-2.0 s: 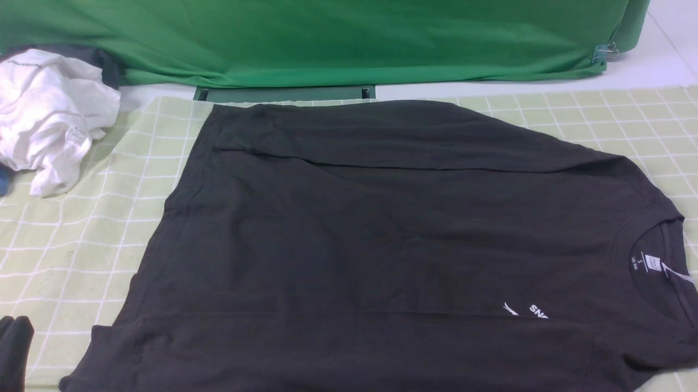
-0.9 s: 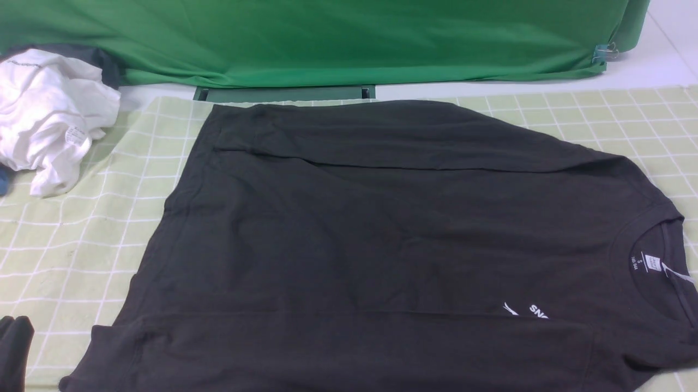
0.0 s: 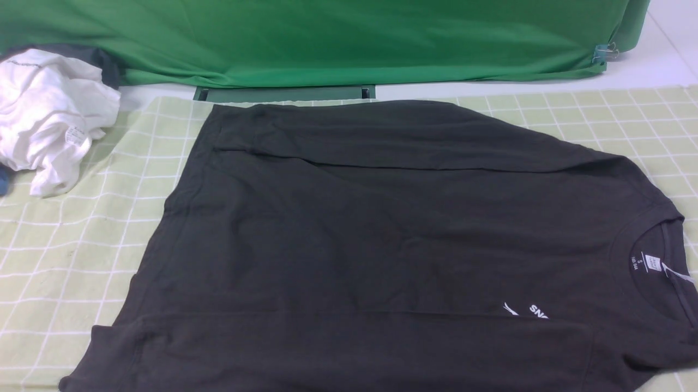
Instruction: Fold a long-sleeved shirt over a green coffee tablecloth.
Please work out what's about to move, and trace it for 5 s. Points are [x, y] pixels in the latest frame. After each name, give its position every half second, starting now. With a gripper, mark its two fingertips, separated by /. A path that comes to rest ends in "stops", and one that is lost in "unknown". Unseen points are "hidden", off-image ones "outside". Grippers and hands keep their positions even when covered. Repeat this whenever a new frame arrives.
robot's left gripper: outside outside [67, 349]/[71, 348] [51, 314]/[63, 314] [68, 320]/[116, 320] [91, 339]/[122, 338] [94, 343]/[100, 343] [97, 341]/[126, 345] [119, 345]/[121, 345] [111, 224]/[113, 225] [193, 138]/[195, 139]
robot's right gripper: outside outside outside outside outside outside outside outside outside outside [680, 234]/[690, 230]

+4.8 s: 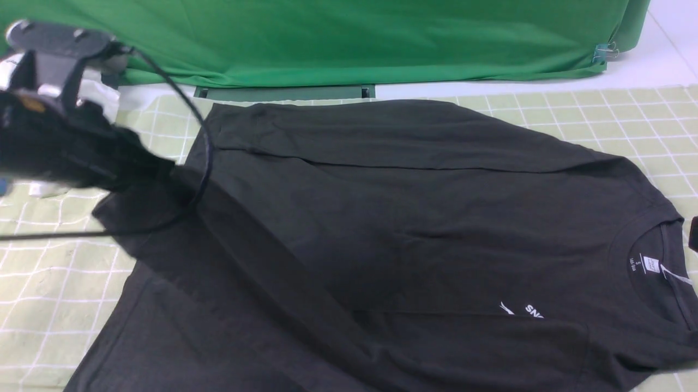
robot's left gripper: [149, 165]/[151, 166] [249, 74]/[250, 75] [208, 74]/[209, 75] [222, 149]/[230, 153] [189, 115]/[231, 118] [215, 136]/[250, 131] [231, 132]/[235, 131] [217, 108]/[217, 108] [222, 125]/[231, 125] [216, 129]/[245, 131] [233, 134]/[240, 135]
robot's right gripper: outside [650, 242]/[661, 238] [642, 244]/[654, 240] [641, 245]/[655, 240] [640, 245]/[655, 239] [640, 246]/[656, 240] [639, 247]/[657, 240] [639, 249]/[658, 242] [641, 259]/[660, 252] stops

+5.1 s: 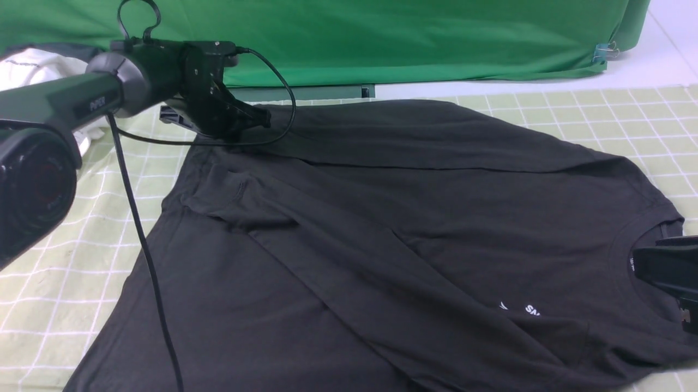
black long-sleeved shirt: [386, 260] [385, 262] [385, 265] [384, 268] [384, 268] [384, 268] [384, 268] [382, 269] [375, 273] [367, 277] [363, 280]
robot's left gripper: [234, 134]/[236, 134] [217, 116]/[219, 116] [192, 184]/[194, 184] [170, 287]/[185, 288] [54, 384]/[115, 389] [55, 387]/[116, 381] outside outside outside outside outside
robot's right gripper: [641, 262]/[660, 254] [645, 245]/[664, 238] [652, 238]/[672, 231] [651, 235]/[671, 228] [652, 246]/[675, 238] [651, 244]/[675, 235] [653, 254]/[677, 245] [657, 283]/[679, 268] [559, 371]/[571, 348] outside outside

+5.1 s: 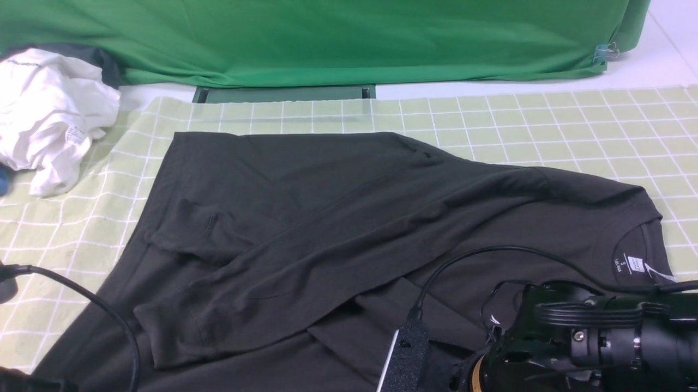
black long-sleeved shirt: [362, 280] [360, 274] [376, 241] [379, 212] [379, 201] [380, 205] [381, 206] [381, 207] [382, 207] [384, 206] [395, 204]
robot's left gripper: outside [7, 372]/[9, 372] [84, 193]/[85, 193] [133, 117]/[134, 117] [146, 117]/[160, 116] [91, 66]/[135, 66] [127, 85]/[129, 85] [197, 208]/[198, 208] [184, 236]/[185, 236] stops
robot's right gripper: outside [483, 391]/[485, 386] [476, 210]/[478, 206] [453, 129]/[455, 126] [438, 141]/[446, 131] [469, 85]/[492, 64] [605, 84]/[605, 83] [600, 203]/[618, 196] [569, 216]/[589, 207] [587, 206]/[588, 205] [602, 160]/[603, 159]

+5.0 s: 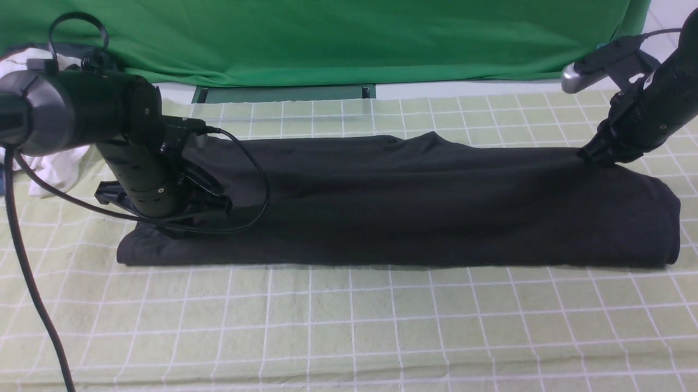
robot's left gripper: [184, 235]/[185, 235] [170, 215]/[171, 215] [146, 116]/[149, 116] [161, 156]/[198, 152] [173, 167]/[174, 166] [151, 152]/[154, 152] [104, 120]/[148, 125] [247, 112]/[248, 113] [219, 156]/[220, 156] [200, 70]/[202, 70] outside
robot's right gripper: [602, 160]/[603, 159] [594, 169]/[621, 155] [640, 105]/[651, 101] [642, 115]/[653, 111] [633, 116]/[646, 112] [632, 118]/[646, 113] [660, 140]/outside [670, 160]/outside [623, 219]/[669, 218] [623, 228]/[646, 227] [667, 196]/[671, 196]

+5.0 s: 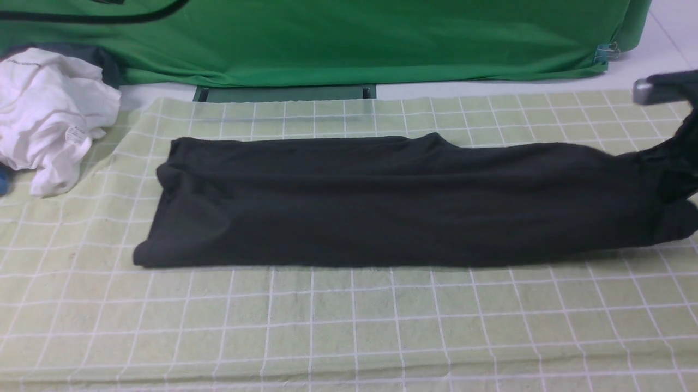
black long-sleeved shirt: [408, 201] [413, 198] [394, 197] [363, 200] [332, 203] stops
robot's left gripper: outside [24, 80]/[25, 80] [67, 212]/[69, 212] [61, 216]/[63, 216] [65, 210]/[67, 210] [151, 172]/[152, 172] [268, 210]/[269, 210] [254, 237]/[255, 237] [235, 202]/[236, 202] [118, 186]/[120, 186] [30, 262]/[31, 262]
robot's right gripper: [667, 196]/[671, 196] [678, 112]/[683, 113] [420, 118]/[424, 118] [257, 154]/[261, 154] [210, 183]/[242, 184] [343, 97]/[345, 97] [429, 203]/[430, 203] [429, 214]/[429, 214] [459, 188]/[459, 188] outside outside

